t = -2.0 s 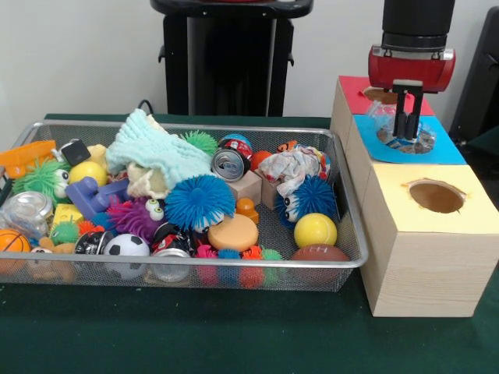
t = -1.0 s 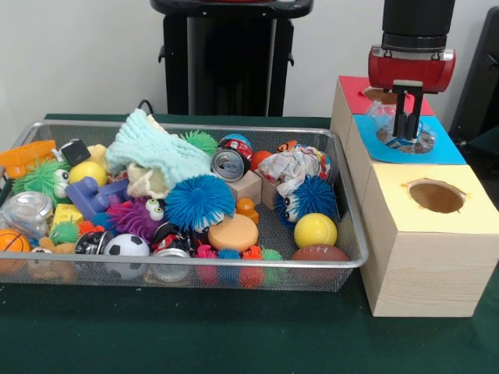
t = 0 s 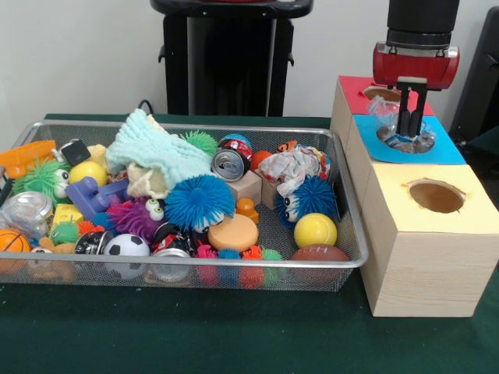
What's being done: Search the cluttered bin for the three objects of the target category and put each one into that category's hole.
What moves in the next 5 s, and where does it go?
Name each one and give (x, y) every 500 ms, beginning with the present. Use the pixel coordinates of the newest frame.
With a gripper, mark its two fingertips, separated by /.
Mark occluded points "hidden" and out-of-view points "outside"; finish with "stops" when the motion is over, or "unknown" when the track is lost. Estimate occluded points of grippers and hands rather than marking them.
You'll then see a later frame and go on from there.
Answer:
gripper: (401, 135)/(401, 135) (401, 142)/(401, 142) (398, 149)/(398, 149) (398, 148)/(398, 148) (397, 132)/(397, 132) (400, 104)/(400, 104) (408, 101)/(408, 101) (394, 94)/(394, 94) (299, 95)/(299, 95) (183, 102)/(183, 102) (156, 116)/(156, 116)

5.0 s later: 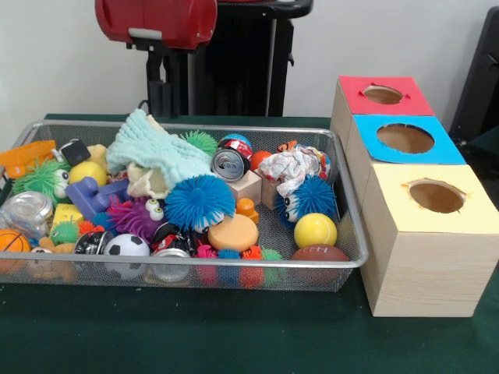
gripper: (157, 118)/(157, 118) (162, 146)/(162, 146) (135, 135)/(135, 135) (74, 117)/(74, 117) (46, 143)/(29, 143) (83, 166)/(32, 170) (97, 179)/(47, 183) (61, 180)/(11, 182) (25, 177)/outside (35, 192)/outside (34, 202)/outside

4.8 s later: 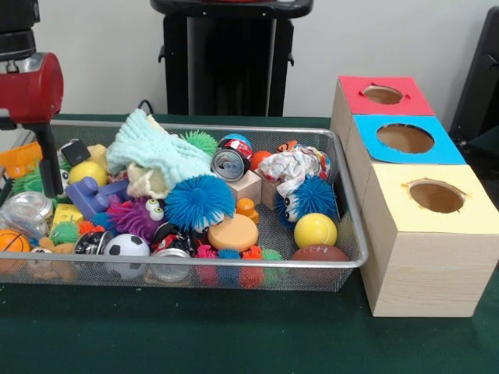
gripper: (38, 198)/outside (24, 203)/outside outside outside (8, 223)/outside (12, 227)/outside (7, 225)/outside (27, 214)/outside (42, 225)/(6, 226) (66, 245)/(33, 248) (66, 244)/(32, 247)

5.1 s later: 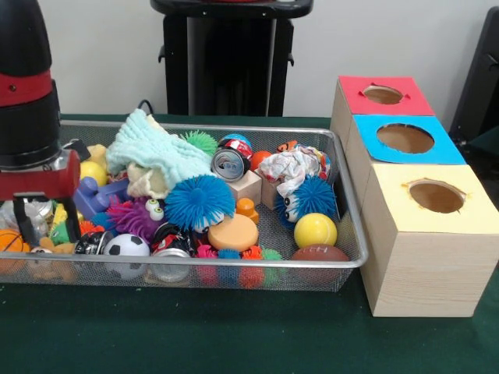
gripper: (62, 242)/(28, 244) (0, 218)/outside outside outside outside (4, 206)/outside stops

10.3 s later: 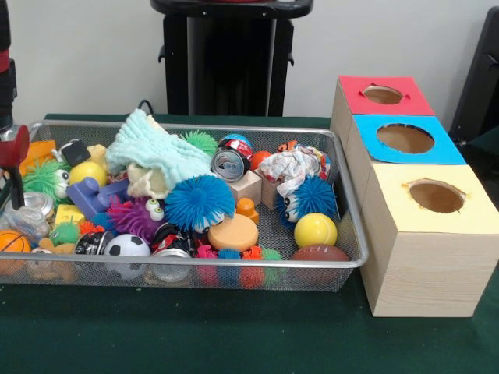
crushed clear plastic bottle: (25, 222) (25, 223) (26, 223) (29, 226) (37, 226) (43, 228) (46, 230) (50, 214) (61, 176) (79, 148) (96, 135)
gripper: (7, 210)/outside (8, 211)/outside (8, 212)/outside (13, 215)/outside (52, 234)/(21, 235) (50, 237)/(31, 237) (54, 239)/(41, 239) (57, 222)/(45, 222) (67, 175)/(56, 176) (86, 145)/(75, 146) (143, 106)/(132, 107)

